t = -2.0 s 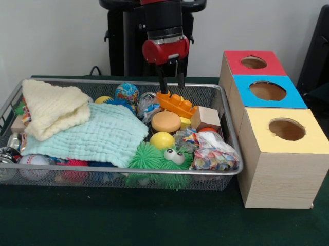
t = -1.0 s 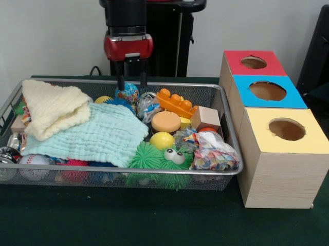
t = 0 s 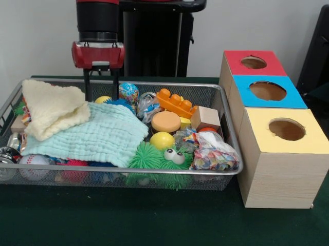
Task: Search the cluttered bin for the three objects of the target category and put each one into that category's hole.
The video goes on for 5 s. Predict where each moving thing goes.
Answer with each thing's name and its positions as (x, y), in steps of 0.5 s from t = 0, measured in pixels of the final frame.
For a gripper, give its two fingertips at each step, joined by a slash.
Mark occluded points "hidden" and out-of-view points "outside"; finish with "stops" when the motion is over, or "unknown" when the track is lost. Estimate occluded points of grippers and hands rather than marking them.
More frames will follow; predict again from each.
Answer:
mint green cloth: (91, 135) (91, 135) (91, 135) (91, 139) (90, 138) (74, 130) (41, 113) (27, 103) (30, 104) (42, 116) (53, 124)
cream cloth: (53, 108) (53, 108) (53, 108) (53, 110) (53, 109) (46, 103) (34, 94) (25, 89) (25, 88) (28, 93) (31, 97)
gripper: (110, 99)/(91, 100) (105, 116)/(86, 117) (102, 131)/(83, 132) (102, 143)/(86, 144) (95, 144)/(95, 144) (76, 128)/(76, 128) (34, 99)/(34, 99) (18, 86)/(18, 86) (22, 78)/(22, 78) (34, 74)/(13, 72) (51, 75)/(31, 74)

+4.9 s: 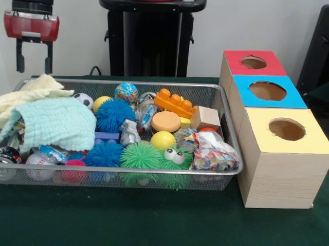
gripper: (41, 73)/(20, 72) (79, 79)/(59, 78) (106, 79)/(88, 80) (125, 82)/(110, 83) (138, 80)/(123, 81) (158, 72)/(144, 73) (173, 54)/(159, 54) (175, 52)/(161, 53) (176, 53)/(162, 54) (177, 53)/(163, 54) (178, 54)/(164, 55)

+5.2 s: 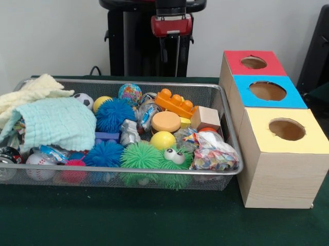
gripper: (180, 59)/(166, 60) (181, 70)/(167, 71) (176, 75)/(162, 76) (171, 77)/(157, 78) (170, 80)/(155, 80) (170, 80)/(155, 80) (170, 80)/(155, 80) (169, 80)/(155, 80) (166, 75)/(151, 75) (163, 62)/(147, 62) (167, 64)/(151, 64)

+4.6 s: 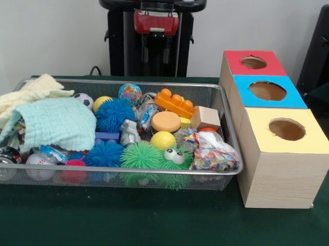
orange toy brick: (176, 105) (176, 105) (176, 105) (176, 105) (178, 107) (187, 111) (185, 112) stops
peach round disc: (166, 122) (166, 122) (166, 122) (166, 122) (166, 123) (165, 127) (164, 128) stops
yellow ball: (162, 143) (162, 143) (162, 143) (162, 143) (162, 144) (160, 146) (158, 146) (158, 146) stops
gripper: (162, 61)/(147, 61) (170, 65)/(154, 65) (177, 68)/(161, 68) (181, 74)/(165, 75) (184, 92)/(169, 93) (184, 103)/(169, 105) (183, 107)/(168, 108) (183, 110)/(169, 111) (184, 113)/(169, 114) (183, 113)/(170, 114) (180, 112)/(167, 113)

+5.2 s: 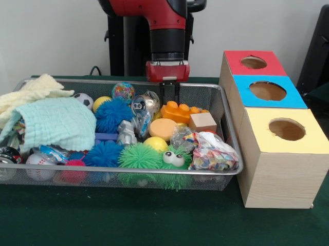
crushed gold can: (145, 104) (138, 105) stops
gripper: (172, 108)/(165, 109) (143, 92)/(143, 92) (127, 80)/(127, 80) (138, 80)/(120, 79) (144, 82)/(126, 81) (150, 81)/(131, 81) (148, 81)/(128, 82) (150, 76)/(128, 76) (194, 68)/(170, 69) (219, 75)/(195, 76) (203, 89)/(180, 89)

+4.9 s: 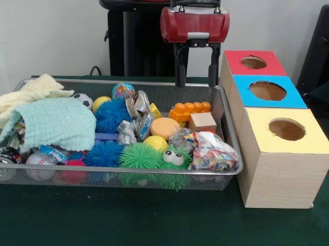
gripper: (206, 86)/(182, 86) (189, 105)/(166, 105) (189, 115)/(167, 115) (205, 123)/(182, 122) (205, 130)/(182, 128) (193, 141)/(170, 138) (196, 151)/(173, 148) (200, 152)/(178, 149) (200, 152)/(177, 149) (201, 152)/(179, 150) (206, 153)/(184, 151)

